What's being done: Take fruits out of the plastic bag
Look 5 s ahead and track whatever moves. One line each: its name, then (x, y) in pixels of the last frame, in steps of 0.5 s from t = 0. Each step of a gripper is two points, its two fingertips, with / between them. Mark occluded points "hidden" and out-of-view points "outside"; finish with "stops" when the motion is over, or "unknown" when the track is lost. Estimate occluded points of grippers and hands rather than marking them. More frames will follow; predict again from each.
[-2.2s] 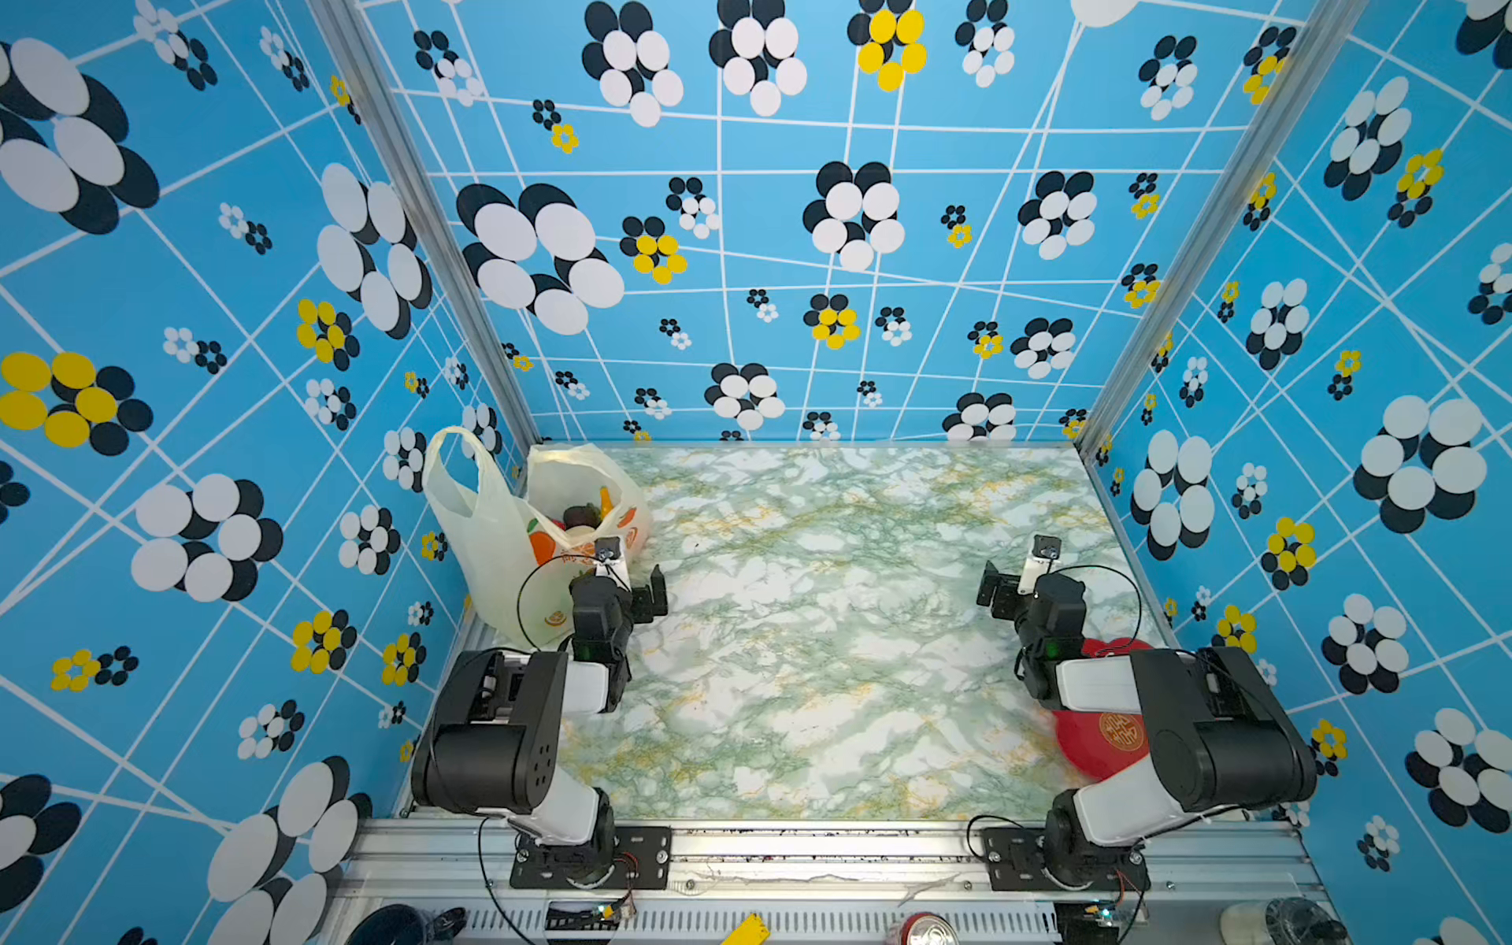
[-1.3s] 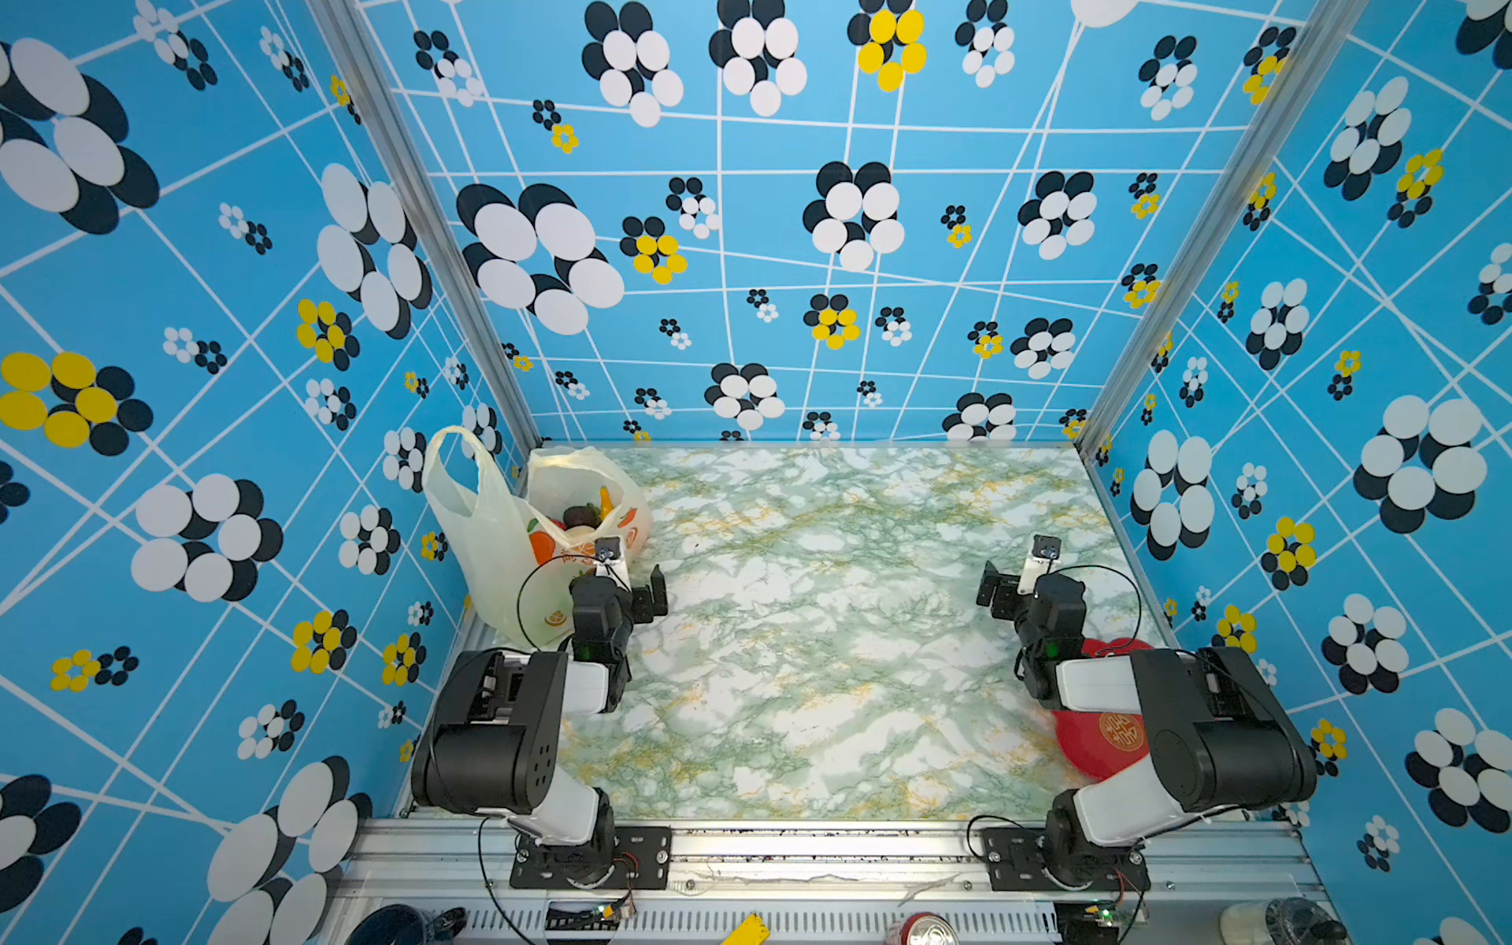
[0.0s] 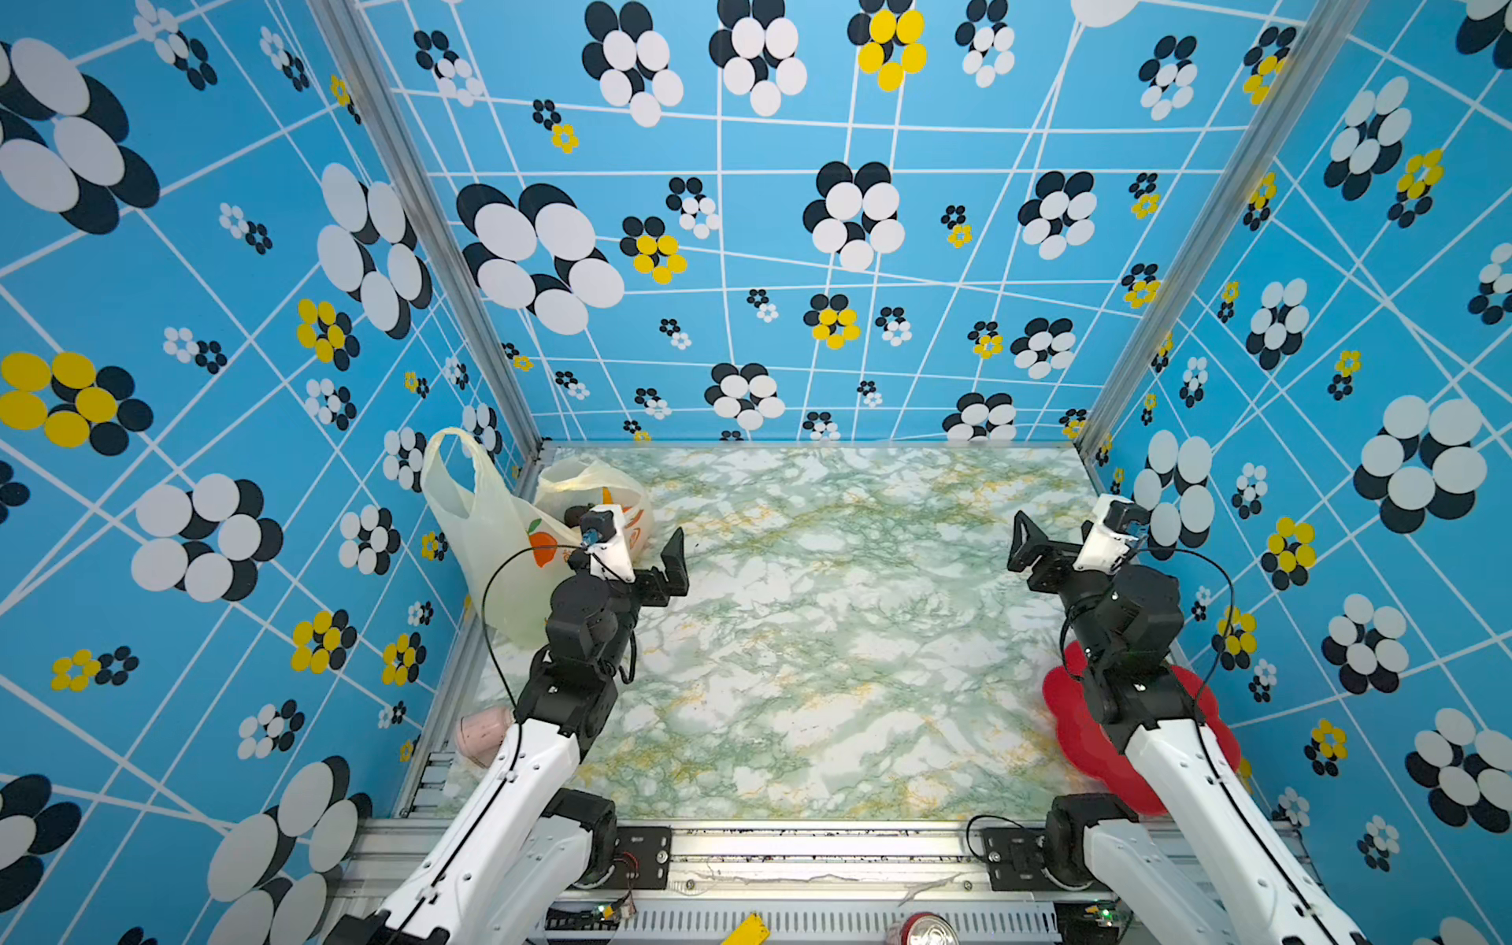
pale yellow plastic bag: (543, 553) (543, 553) (543, 553) (550, 535) (572, 501) (719, 488) (784, 495) (809, 511) (829, 525) (827, 530) (832, 541)
left gripper: (680, 527)/(683, 572) (630, 481)/(645, 514) (604, 452)/(628, 474) (640, 425)/(659, 448) (702, 380)/(714, 402) (863, 448)/(861, 471) (903, 462)/(897, 486) (883, 449)/(878, 475) (864, 439)/(859, 464) (846, 446)/(841, 466) (808, 475)/(802, 493)
right gripper: (1018, 510)/(1011, 560) (1030, 529)/(1027, 578) (1016, 546)/(1018, 593) (1014, 554)/(1016, 600) (1016, 560)/(1016, 605) (1018, 560)/(1018, 603) (1012, 556)/(1014, 599) (1002, 550)/(1007, 594) (990, 547)/(998, 592) (972, 553)/(984, 599) (954, 558)/(975, 610)

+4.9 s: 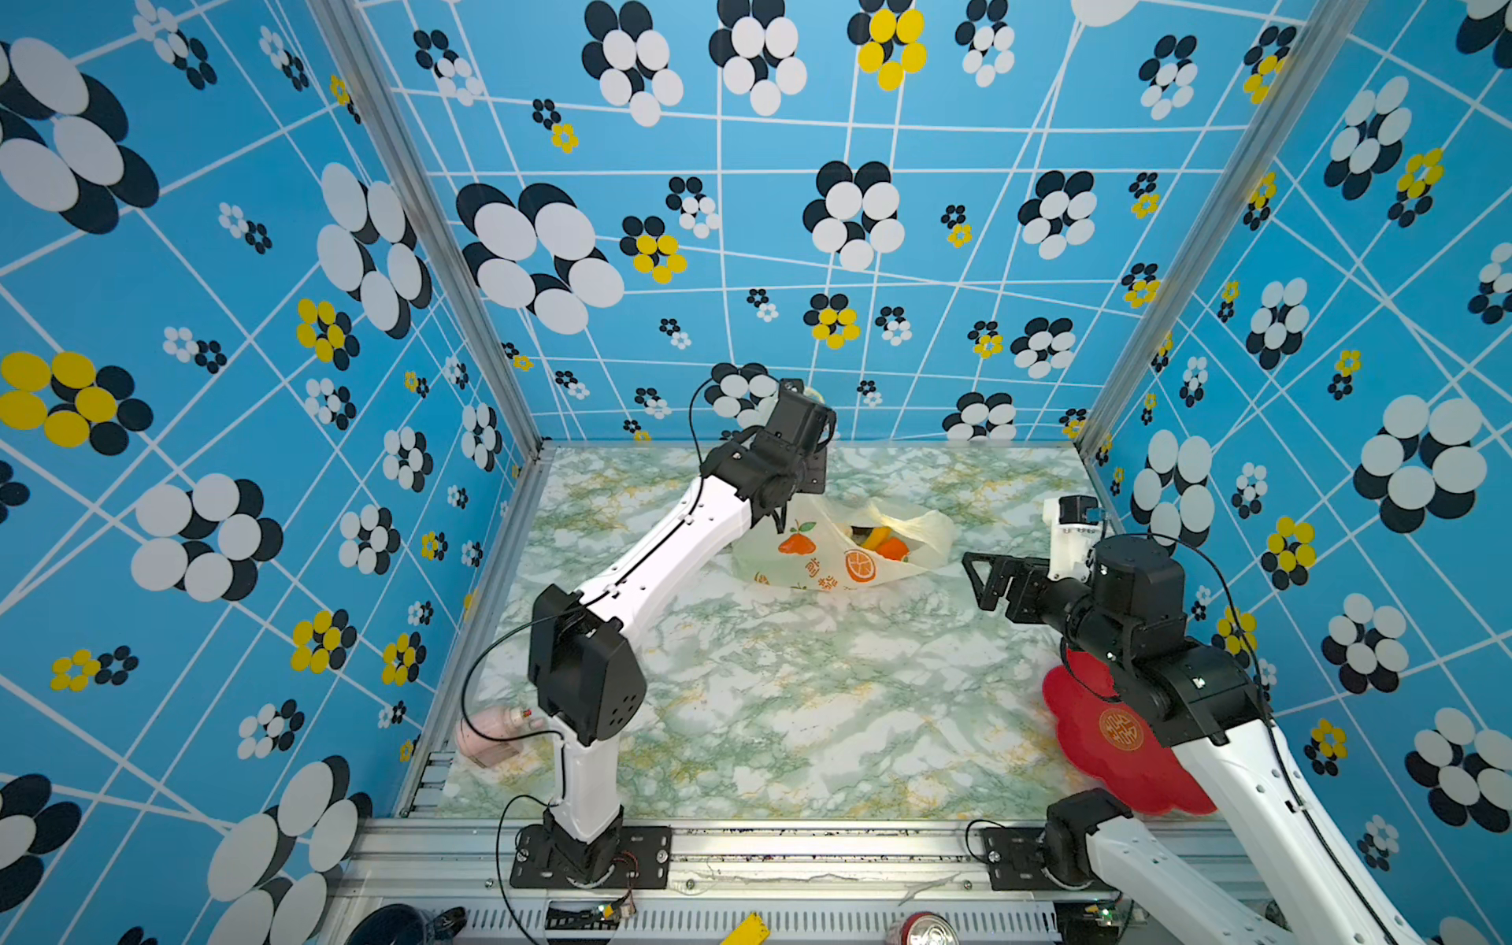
green grapes: hidden hidden hidden hidden (776, 533) (784, 538) (794, 543) (794, 543) (795, 545) (802, 550) (794, 537)
left gripper: (817, 472)/(810, 489) (790, 489)/(788, 509) (776, 504)/(776, 525) (764, 507)/(765, 531) (733, 515)/(739, 537) (717, 528)/(725, 547) (711, 532)/(720, 558) (745, 523)/(740, 554) (810, 545)/(777, 560) (797, 554)/(769, 565) (766, 532)/(749, 543)
right gripper: (964, 555)/(980, 605) (911, 565)/(938, 614) (865, 570)/(894, 611) (871, 549)/(891, 584) (927, 520)/(929, 548) (944, 535)/(939, 553) (929, 545)/(927, 563) (918, 546)/(916, 568) (922, 542)/(920, 566) (925, 547)/(923, 571) (929, 527)/(926, 550)

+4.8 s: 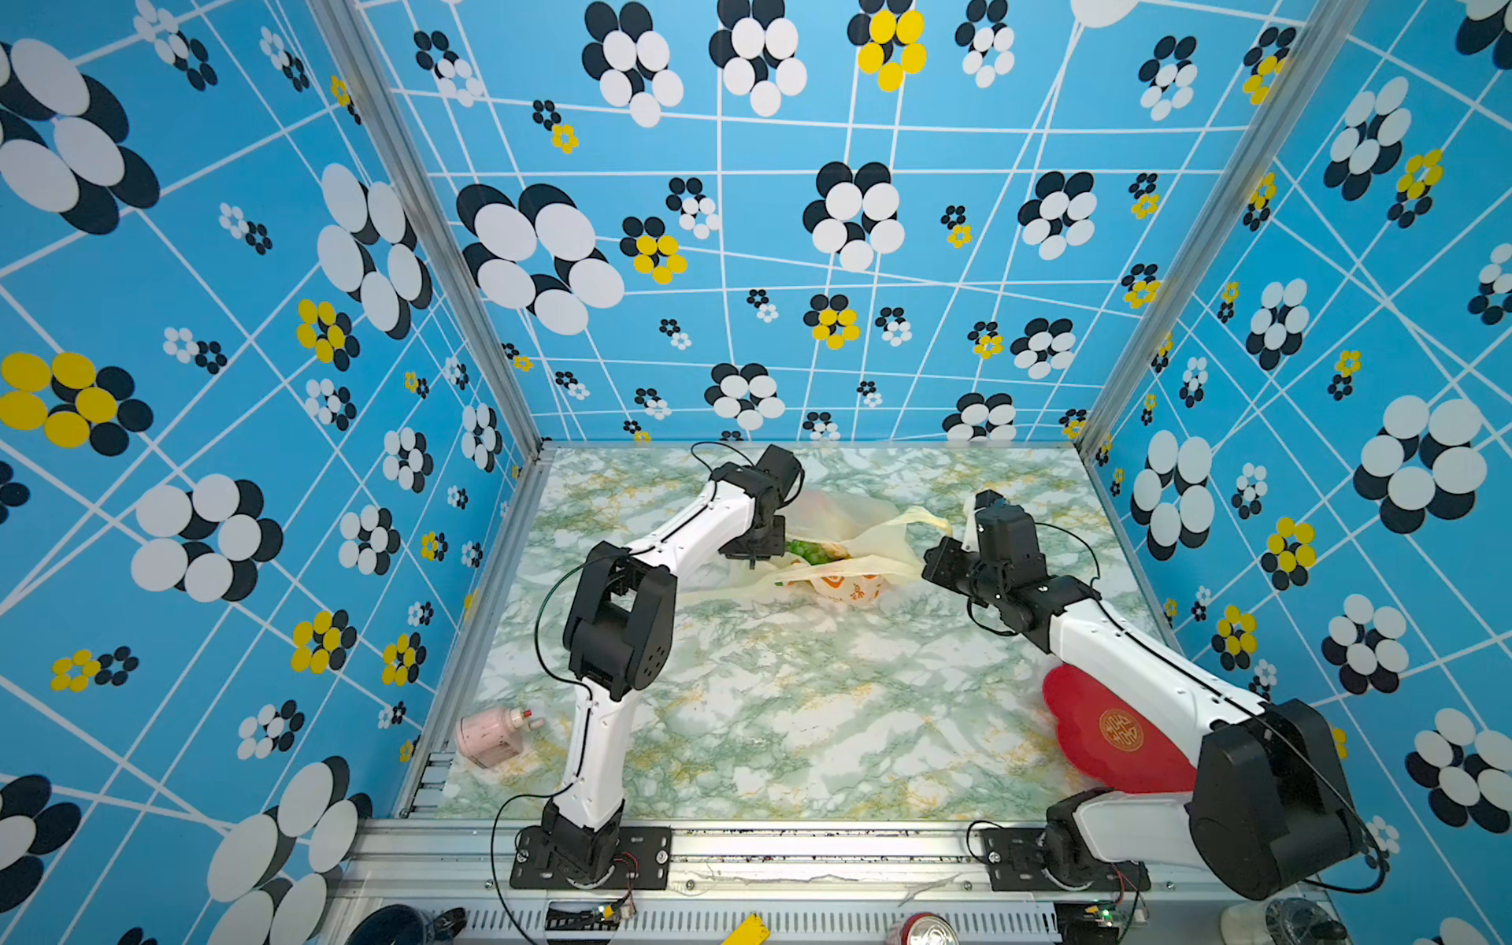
pale yellow plastic bag: (824, 546) (834, 524) (799, 530) (800, 535) (792, 540) (791, 544) (792, 540) (798, 539) (800, 559) stops
green grapes: (808, 553) (765, 506) hidden hidden (768, 539) (770, 540) hidden hidden hidden (780, 558) (782, 558)
cream round fruit: hidden hidden (797, 520) (800, 525) (799, 530) (798, 530) (800, 524) (813, 536) (815, 546) stops
red round fruit: hidden (803, 506) (779, 513) (774, 518) hidden hidden (777, 521) (793, 518) (801, 536) stops
left gripper: (775, 553)/(754, 562) (747, 489)/(740, 503) (702, 509)/(704, 528) (718, 516)/(721, 536) (728, 523)/(729, 546) (730, 530)/(730, 552) (727, 534)/(727, 555) (708, 533)/(710, 553) (711, 537)/(714, 553) (758, 523)/(761, 551) (774, 507)/(779, 536)
right gripper: (929, 550)/(926, 574) (931, 480)/(926, 501) (936, 512)/(932, 530) (919, 507)/(922, 539) (857, 514)/(862, 551) (817, 510)/(827, 543) (839, 488)/(847, 512) (869, 469)/(870, 493) (868, 504)/(877, 518) stops

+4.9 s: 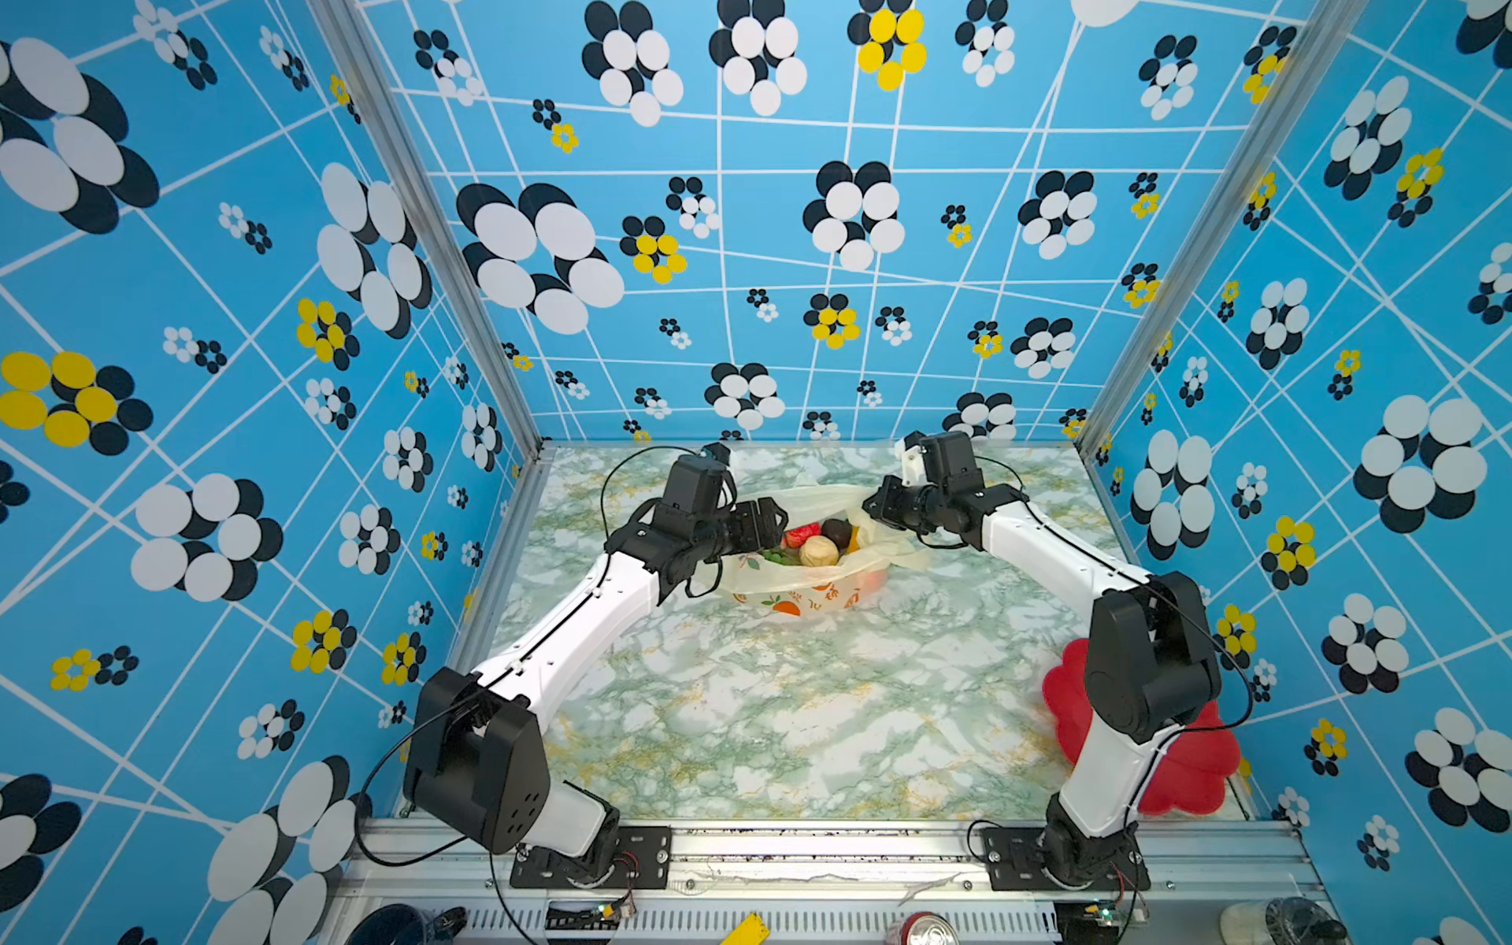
green grapes: (782, 558) (784, 558) (787, 560) (789, 564) (790, 567) (791, 571) (753, 558) (750, 552) (785, 569) (789, 579) hidden
left gripper: (780, 506)/(784, 534) (736, 517)/(740, 551) (731, 525)/(737, 555) (747, 526)/(752, 551) (753, 536)/(753, 558) (759, 546)/(753, 566) (714, 553)/(719, 571) (717, 552)/(721, 570) (751, 551)/(753, 578) (754, 562)/(753, 589) (720, 544)/(717, 563)
right gripper: (865, 501)/(872, 515) (866, 509)/(867, 529) (867, 513)/(865, 534) (870, 516)/(867, 538) (871, 520)/(868, 543) (872, 524)/(869, 547) (883, 493)/(884, 509) (865, 454)/(868, 468) (865, 466)/(867, 483) (832, 521)/(839, 539) (867, 527)/(874, 542)

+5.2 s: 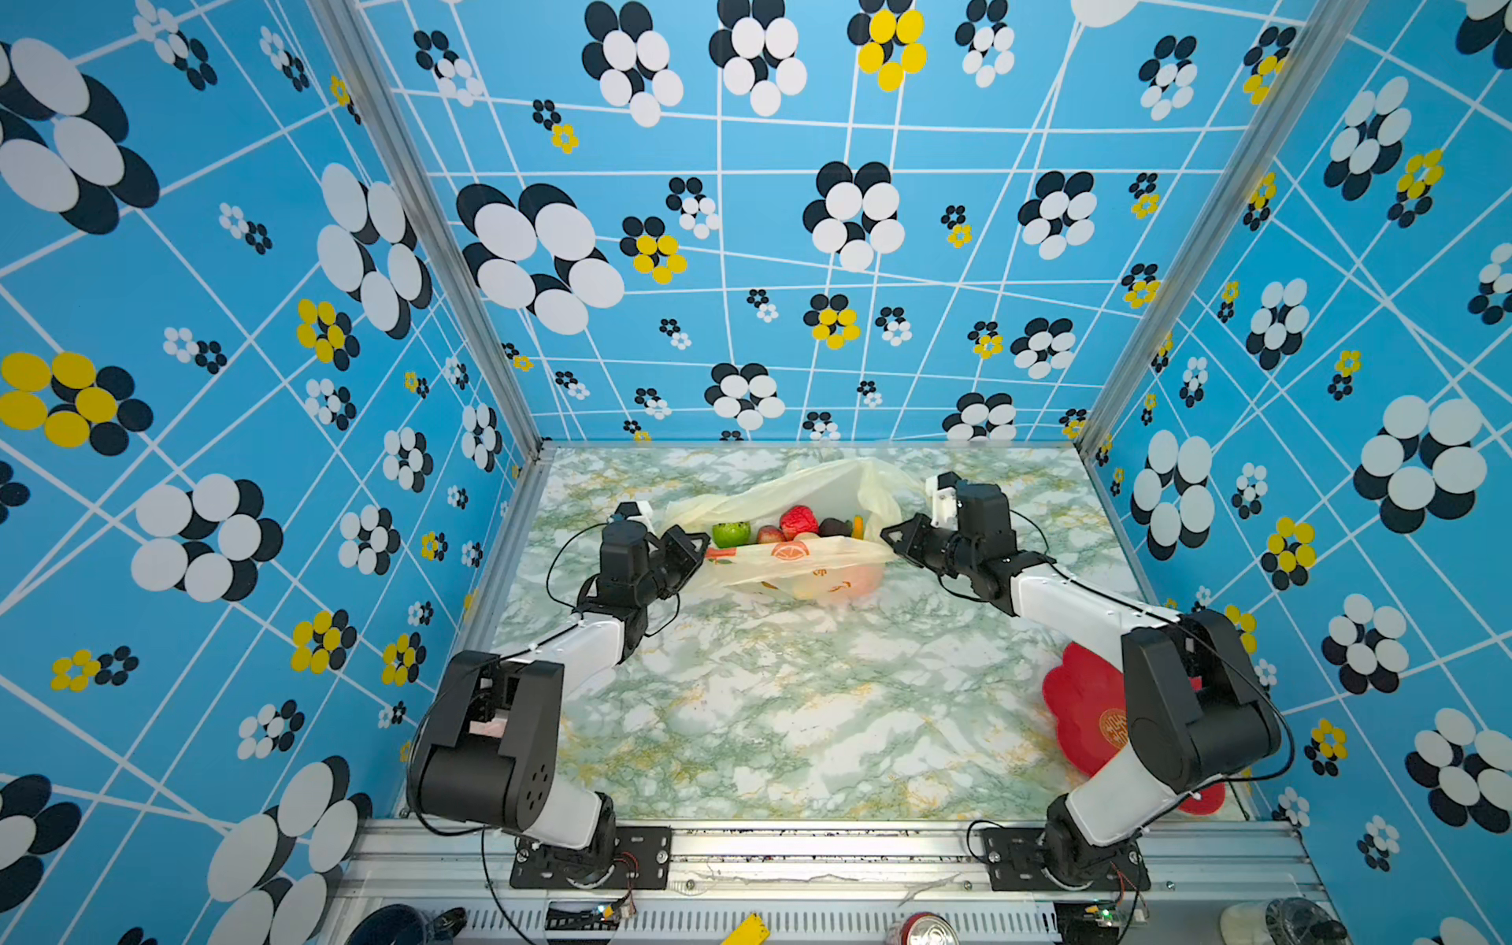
red round fruit: (798, 522) (798, 528) (798, 527) (798, 526) (786, 528) (769, 529) stops
left gripper: (706, 536)/(702, 553) (716, 548)/(712, 565) (724, 543)/(723, 565) (732, 544)/(718, 568) (707, 536)/(698, 558) (678, 529)/(683, 550) (689, 530)/(693, 554) (680, 534)/(685, 557) (661, 539)/(668, 560) (672, 541)/(677, 560) (691, 542)/(695, 564)
right gripper: (881, 529)/(888, 543) (875, 537)/(886, 553) (868, 542)/(880, 559) (868, 547)/(879, 563) (871, 542)/(881, 558) (872, 536)/(882, 551) (845, 526)/(856, 552) (832, 504)/(842, 537) (850, 500)/(859, 523) (843, 502)/(857, 514) (851, 486)/(859, 503)

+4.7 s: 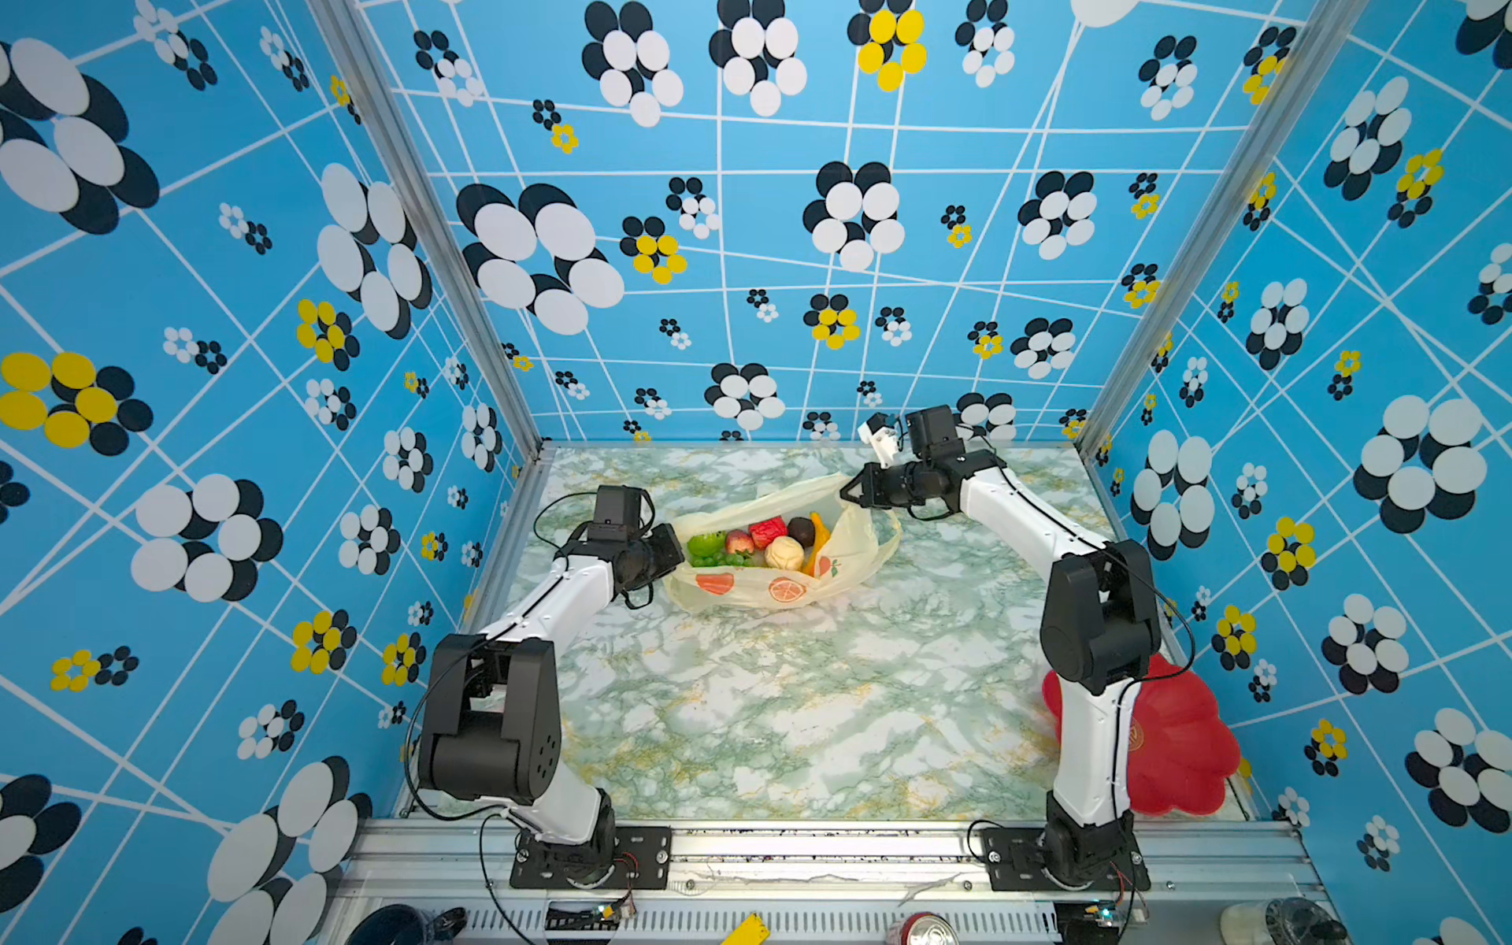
left gripper: (676, 541)/(680, 560) (702, 543)/(704, 567) (713, 555)/(714, 577) (713, 560)/(715, 581) (676, 545)/(680, 565) (663, 548)/(668, 567) (671, 550)/(677, 571) (700, 563)/(705, 581) (686, 588)/(683, 604) (692, 595)/(683, 613) (695, 600)/(687, 617)
right gripper: (839, 491)/(853, 503) (860, 482)/(862, 503) (846, 500)/(849, 523) (834, 510)/(837, 533) (837, 501)/(837, 522) (844, 522)/(850, 538) (847, 538)/(854, 552) (836, 554)/(845, 570) (843, 550)/(853, 565) (855, 556)/(865, 570) (829, 547)/(839, 572)

